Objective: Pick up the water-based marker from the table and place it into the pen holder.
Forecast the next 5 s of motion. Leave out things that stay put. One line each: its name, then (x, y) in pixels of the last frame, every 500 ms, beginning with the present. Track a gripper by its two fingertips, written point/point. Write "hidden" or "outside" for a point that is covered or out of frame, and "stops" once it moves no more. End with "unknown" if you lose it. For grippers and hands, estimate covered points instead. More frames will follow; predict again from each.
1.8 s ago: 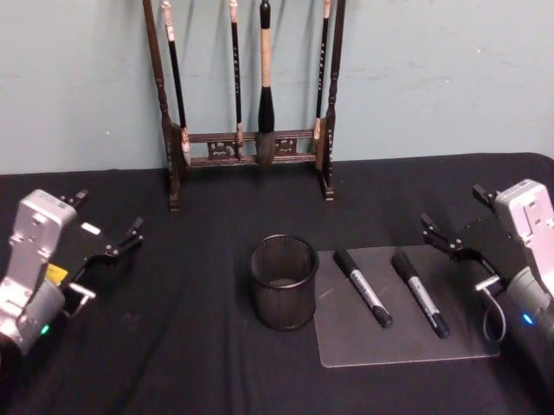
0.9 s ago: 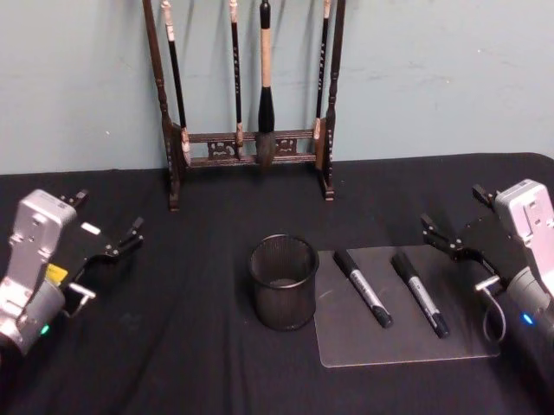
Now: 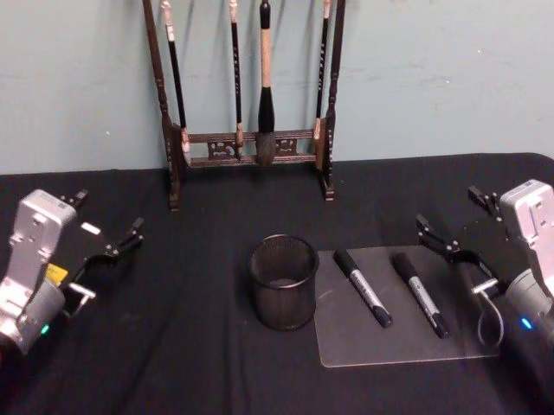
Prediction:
robot's right gripper: (423, 220)/(473, 193) (415, 240)/(465, 215) (412, 253)/(463, 231) (403, 268)/(451, 246) (396, 278)/(442, 255) (394, 282)/(440, 259) (395, 285)/(440, 262) (393, 286)/(439, 264) (393, 286)/(438, 263) (398, 282)/(433, 265) (409, 277)/(423, 271)

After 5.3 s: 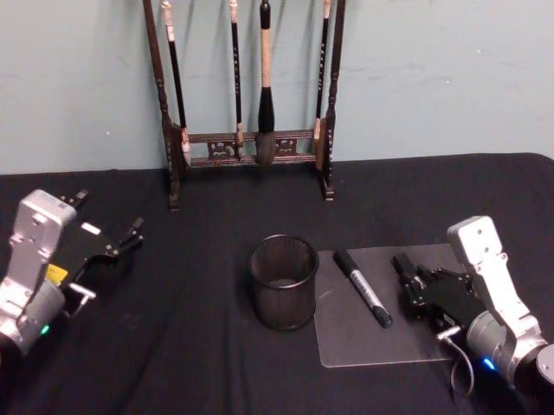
black marker with white label: (423, 293) (423, 293) (426, 272) (419, 242) (394, 220) (363, 210) (329, 210) (298, 213) (280, 218) (270, 225) (266, 248)
robot's right gripper: (411, 277)/(421, 272) (411, 277)/(421, 272) (413, 257)/(423, 252) (405, 226)/(416, 221) (382, 203)/(393, 196) (347, 197)/(357, 189) (316, 196)/(326, 188) (284, 203)/(293, 194) (255, 208)/(263, 198) (252, 209)/(260, 199) (245, 214)/(265, 192)

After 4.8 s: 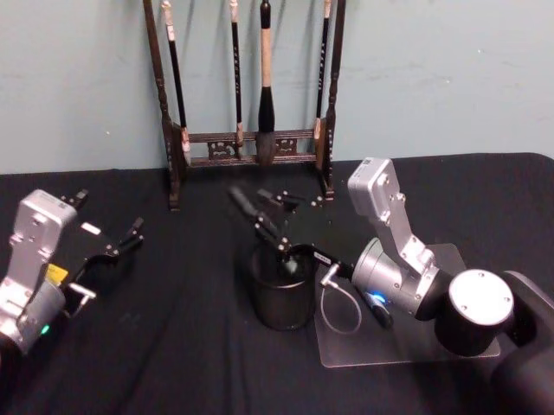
black marker with white label: (264, 229) (270, 277) stops
robot's right gripper: (250, 210)/(262, 197) (238, 223)/(273, 184) (255, 215)/(295, 175) (326, 208)/(371, 175) (338, 242)/(381, 212) (335, 265)/(376, 238) (331, 272)/(373, 247) (329, 278)/(370, 253) stops

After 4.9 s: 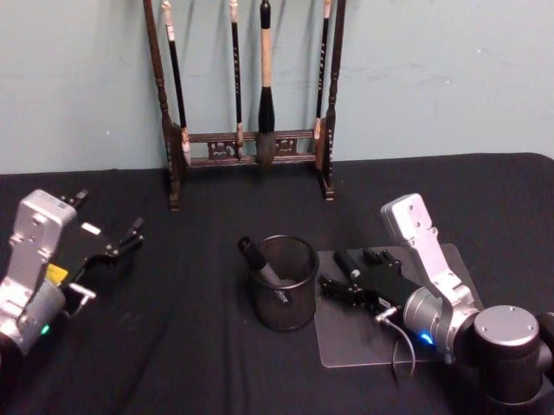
black marker with white label: (363, 288) (363, 288) (362, 287) (360, 286) (341, 261) (316, 230) (292, 200) (274, 209) (267, 218) (268, 219) (272, 242)
robot's right gripper: (327, 278)/(368, 255) (330, 276)/(365, 256) (341, 270)/(354, 263) (343, 270)/(353, 264) (346, 236)/(357, 231) (320, 181)/(331, 175) (272, 183)/(282, 175) (253, 194)/(263, 186) (245, 203)/(255, 195) stops

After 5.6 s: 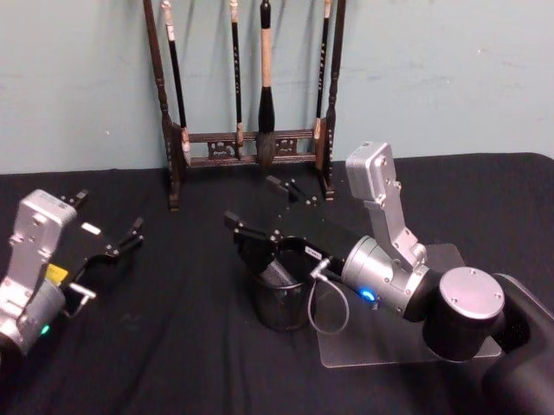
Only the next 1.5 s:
robot's right gripper: (230, 217)/(270, 183) (272, 196)/(316, 165) (345, 219)/(390, 197) (345, 219)/(390, 197)

